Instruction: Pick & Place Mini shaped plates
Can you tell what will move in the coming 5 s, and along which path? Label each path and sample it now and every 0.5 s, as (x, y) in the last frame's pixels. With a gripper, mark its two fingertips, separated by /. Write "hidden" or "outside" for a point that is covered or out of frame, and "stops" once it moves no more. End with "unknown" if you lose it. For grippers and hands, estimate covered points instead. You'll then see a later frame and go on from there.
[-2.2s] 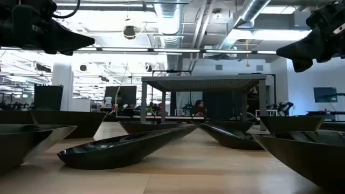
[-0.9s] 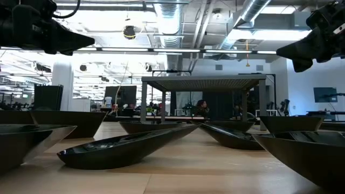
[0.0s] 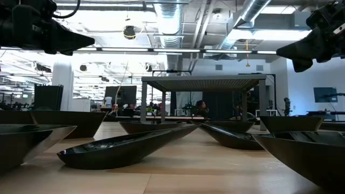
black oval mini plate: (153, 129) (153, 129) (153, 129) (153, 129) (153, 129) (153, 129) (153, 129) (153, 129) (153, 129) (155, 124) (159, 116)
robot's left gripper: (94, 42)/(94, 41) (96, 43)/(96, 43) (97, 44)/(97, 44) (97, 44)/(97, 44) (97, 34)/(97, 33) (101, 8)/(100, 5) (120, 34)/(118, 27) (139, 81)/(132, 77) (148, 87)/(136, 84) (139, 125)/(126, 126) (147, 115)/(147, 115)
robot's right gripper: (276, 54)/(276, 54) (276, 54)/(276, 54) (276, 54)/(276, 54) (274, 45)/(274, 45) (271, 25)/(271, 25) (270, 9)/(269, 11) (247, 6)/(244, 12) (236, 14)/(234, 20) (235, 12)/(233, 17) (233, 17)/(232, 21) (233, 17)/(232, 22)

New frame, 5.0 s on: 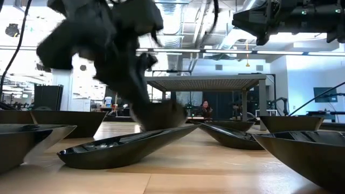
black oval mini plate: (160, 116) (156, 39) (164, 63) (167, 73) stops
black oval mini plate: (229, 127) (229, 127) (229, 127) (229, 127) (229, 127) (229, 127) (229, 127) (228, 121) (221, 121) (208, 99) (194, 47)
robot's left gripper: (149, 107)/(149, 107) (151, 37)/(151, 37) (161, 62)/(161, 62) (164, 73)/(164, 74) (171, 51)/(170, 54) (154, 37)/(150, 33) (148, 60)/(147, 56) (155, 58)/(155, 54) (155, 57)/(155, 53) (156, 56)/(156, 52) (155, 38)/(155, 34)
robot's right gripper: (233, 17)/(232, 22) (229, 26)/(229, 30) (211, 40)/(211, 43) (208, 42)/(207, 44) (210, 45)/(210, 48) (219, 36)/(217, 41) (233, 76)/(227, 79) (246, 130)/(239, 129) (228, 130)/(227, 129) (216, 92)/(216, 92) (202, 34)/(202, 34)

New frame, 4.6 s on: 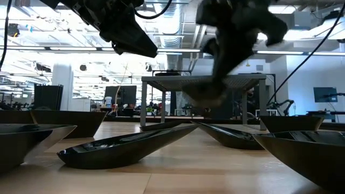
black oval mini plate: (205, 93) (191, 36) (175, 58) (171, 68) (171, 73) stops
black teardrop mini plate: (234, 136) (234, 136) (234, 136) (234, 136) (234, 136) (234, 136) (234, 136) (234, 136) (235, 137) (235, 137) (236, 119)
robot's left gripper: (156, 56)/(156, 52) (153, 27)/(154, 23) (151, 20)/(152, 16) (151, 21)/(152, 17) (152, 21)/(152, 16) (152, 21)/(152, 16) (168, 22)/(169, 15) (171, 35)/(173, 30) stops
robot's right gripper: (213, 81)/(213, 81) (193, 27)/(193, 27) (173, 50)/(173, 50) (169, 56)/(169, 56) (169, 55)/(171, 57) (194, 9)/(195, 12) (242, 43)/(241, 46) (249, 77)/(246, 81) (222, 115)/(219, 118) (222, 126)/(220, 128) (224, 131)/(224, 132)

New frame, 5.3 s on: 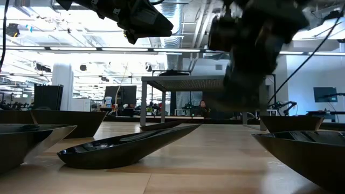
black teardrop mini plate: (237, 102) (231, 59) (244, 75) (247, 76) stops
robot's left gripper: (172, 34)/(173, 28) (172, 33)/(173, 28) (173, 34)/(174, 29) (173, 34)/(174, 29) (172, 35)/(174, 29) (149, 64)/(150, 61) (75, 95)/(74, 96) (83, 100)/(81, 101) (79, 119)/(76, 120) (80, 123)/(80, 123) (119, 84)/(119, 84)
robot's right gripper: (224, 100)/(224, 101) (236, 60)/(236, 60) (237, 76)/(237, 76) (238, 79)/(238, 79) (230, 53)/(231, 55) (249, 16)/(247, 21) (257, 18)/(253, 25) (244, 26)/(239, 32) (243, 25)/(239, 31) (243, 24)/(239, 31) (225, 25)/(221, 29)

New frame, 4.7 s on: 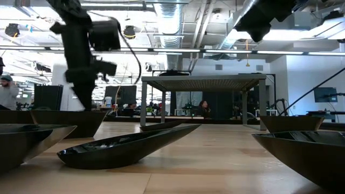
black teardrop mini plate: hidden (140, 67) (151, 69) (155, 65) (158, 64) (158, 65) (163, 66) (183, 40) (218, 1) (252, 14) (243, 41)
robot's left gripper: (90, 112)/(90, 112) (138, 69)/(138, 69) (148, 72)/(148, 72) (153, 66)/(154, 66) (154, 66)/(154, 66) (154, 66)/(155, 64) (153, 65)/(156, 61) (150, 38)/(153, 33) (150, 37)/(152, 31) stops
robot's right gripper: (241, 22)/(237, 28) (210, 38)/(206, 39) (161, 58)/(158, 52) (151, 79)/(148, 65) (157, 70)/(155, 62) (157, 69)/(156, 66) (159, 69)/(158, 67) (164, 64)/(164, 62) (217, 3)/(217, 2) (253, 8)/(252, 7) (240, 39)/(239, 38)

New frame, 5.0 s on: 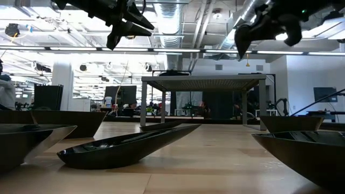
black teardrop mini plate: (243, 41) (237, 57) (233, 62) (229, 59) (231, 61) (233, 64) (234, 67) (235, 70) (236, 72) stops
robot's right gripper: (240, 39)/(239, 38) (232, 56)/(231, 55) (227, 62)/(227, 61) (225, 51)/(224, 50) (226, 53)/(226, 53) (229, 58)/(228, 57) (231, 59)/(229, 59) (224, 63)/(223, 64) (217, 70)/(217, 68) (216, 78)/(217, 76) (222, 80)/(224, 79)

